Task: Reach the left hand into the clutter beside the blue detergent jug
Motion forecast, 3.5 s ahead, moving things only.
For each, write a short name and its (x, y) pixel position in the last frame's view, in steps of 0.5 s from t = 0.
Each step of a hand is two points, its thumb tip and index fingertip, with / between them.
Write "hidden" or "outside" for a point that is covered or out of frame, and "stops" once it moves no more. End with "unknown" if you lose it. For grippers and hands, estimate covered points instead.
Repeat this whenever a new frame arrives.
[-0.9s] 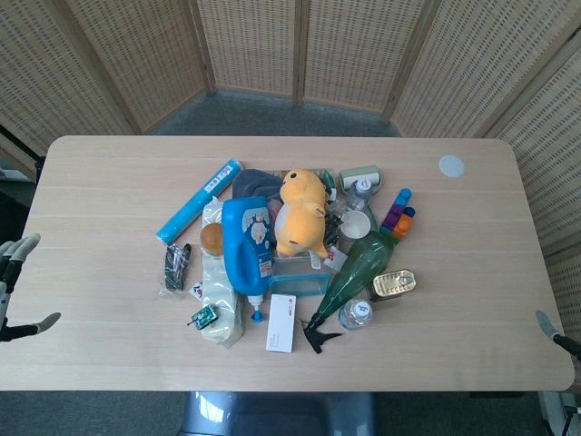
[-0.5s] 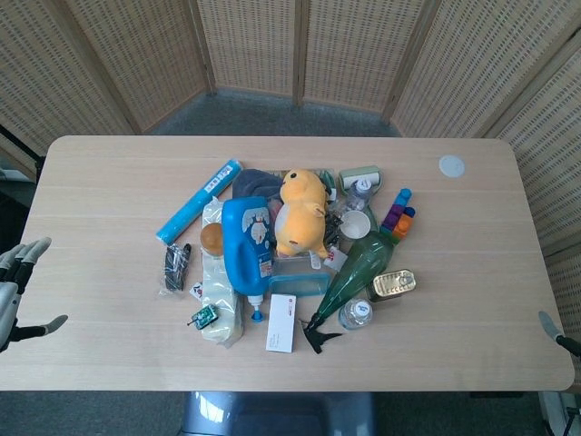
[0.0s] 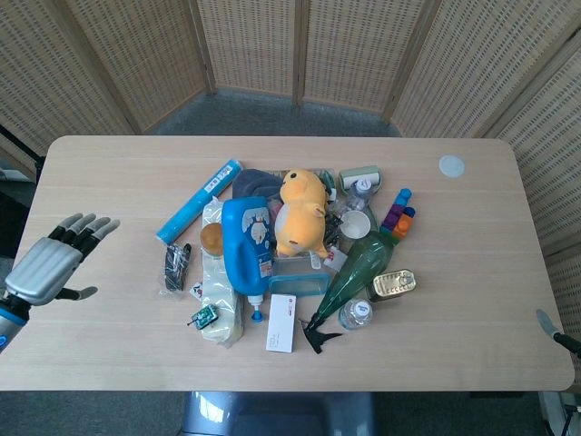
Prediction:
black bundle in clear plastic bag: (176, 269) (176, 269) (176, 269) (176, 269) (176, 269) (177, 269) (179, 267) (176, 254)
left robot hand: (97, 289)/(119, 222) (112, 297)/(159, 252) (138, 285)/(189, 251) (152, 282)/(194, 258) (158, 281)/(197, 262) (166, 281)/(197, 265) (172, 281)/(197, 267) (172, 274)/(192, 257)
right robot hand: (537, 310)/(579, 248) (547, 308)/(579, 246) stops

